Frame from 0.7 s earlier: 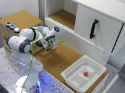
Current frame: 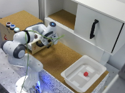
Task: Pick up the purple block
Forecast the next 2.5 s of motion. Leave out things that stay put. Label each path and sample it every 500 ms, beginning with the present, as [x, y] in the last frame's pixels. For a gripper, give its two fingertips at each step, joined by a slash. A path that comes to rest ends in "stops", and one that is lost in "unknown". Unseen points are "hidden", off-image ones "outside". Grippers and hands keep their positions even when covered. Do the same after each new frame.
gripper: [53, 42]/[49, 37] [50, 37]/[45, 33] [43, 33]/[38, 29] [38, 33]/[33, 30] [38, 34]/[32, 31] [39, 36]/[33, 33]

